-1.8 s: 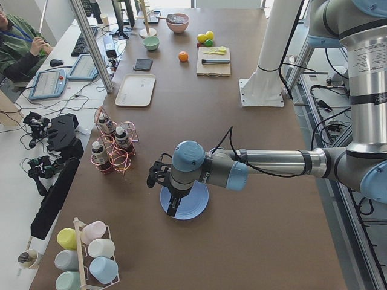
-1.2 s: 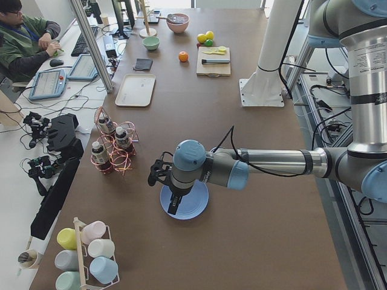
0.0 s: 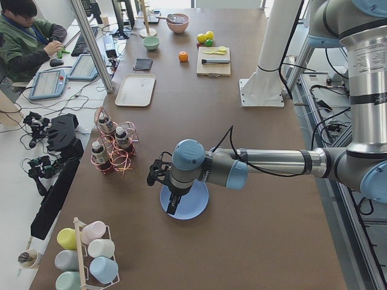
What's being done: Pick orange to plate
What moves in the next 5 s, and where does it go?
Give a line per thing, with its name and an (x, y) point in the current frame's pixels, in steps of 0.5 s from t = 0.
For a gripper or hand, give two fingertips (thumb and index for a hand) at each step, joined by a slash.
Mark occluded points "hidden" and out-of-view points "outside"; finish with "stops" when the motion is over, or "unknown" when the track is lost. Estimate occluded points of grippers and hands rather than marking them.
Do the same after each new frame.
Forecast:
human hand on the left: (60, 43)/(64, 47) (53, 41)/(57, 45) (47, 39)/(50, 44) stops
human hand on the right: (53, 42)/(54, 47) (51, 43)/(50, 48) (50, 43)/(47, 50) stops
robot's left gripper: (172, 209)/(179, 188) (171, 209)/(179, 188) (171, 208)/(178, 186) (170, 206)/(178, 185) (165, 199)/(174, 179) (164, 200)/(173, 179) (167, 204)/(176, 183) (168, 221)/(176, 199) (171, 232)/(180, 212) (179, 228)/(188, 210) (179, 228)/(188, 210)

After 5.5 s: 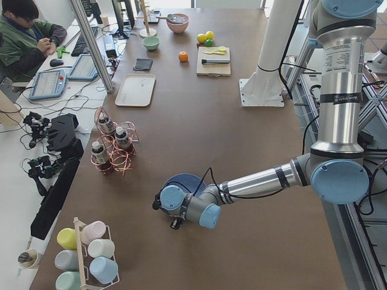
blue plate: (184, 193) (186, 184) (187, 172) (187, 135) (192, 104) (194, 91) (196, 87) stops
robot's left gripper: (181, 223)/(187, 211) (183, 214)/(184, 212) (179, 194)/(179, 193) (181, 158)/(181, 157) (189, 118)/(189, 117) (198, 97)/(198, 96) (199, 97)/(199, 97) (197, 101)/(197, 95) (194, 100)/(193, 88) (189, 101)/(189, 88) (184, 104)/(186, 92)
robot's right gripper: outside outside outside outside (188, 3)/outside (184, 9)/(186, 5) (180, 13)/(182, 10) (178, 19)/(180, 16) (178, 30)/(179, 25) (181, 44)/(182, 38) (182, 53)/(183, 47)

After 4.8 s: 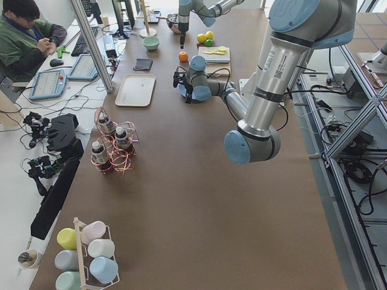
orange: (183, 56) (183, 56) (183, 56) (183, 56) (186, 60) (189, 65) (191, 71) (192, 79) (192, 87) stops
robot's left gripper: (186, 103)/(187, 90) (181, 106)/(185, 94) (179, 106)/(183, 94) (174, 109)/(179, 97) (168, 112)/(173, 100) (156, 124)/(164, 112) (146, 148)/(157, 135) (145, 163)/(156, 149) (144, 167)/(155, 152) (140, 173)/(152, 158) (141, 193)/(155, 177)
robot's right gripper: (182, 50)/(183, 44) (182, 55)/(183, 49) (183, 59)/(184, 53) (184, 61)/(185, 55) (182, 59)/(182, 54) (185, 65)/(187, 60) (197, 80)/(198, 74) (195, 89)/(196, 82) (194, 92)/(195, 85) (194, 85)/(195, 77) (189, 54)/(191, 47)

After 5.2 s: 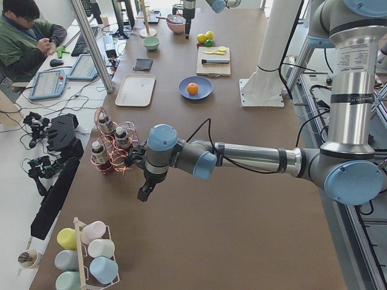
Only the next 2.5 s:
human hand on the left: (48, 40)/(51, 44) (48, 39)/(51, 44) (49, 40)/(51, 44) (49, 40)/(51, 44) (53, 44)/(57, 46) (59, 49)/(65, 47)
robot's left gripper: (145, 198)/(158, 181) (154, 205)/(166, 187) (161, 207)/(172, 188) (174, 222)/(183, 202) (176, 228)/(184, 206) (171, 212)/(178, 191)
robot's right gripper: (187, 41)/(188, 35) (186, 14)/(186, 8) outside outside (194, 2)/outside (190, 5)/(191, 1)

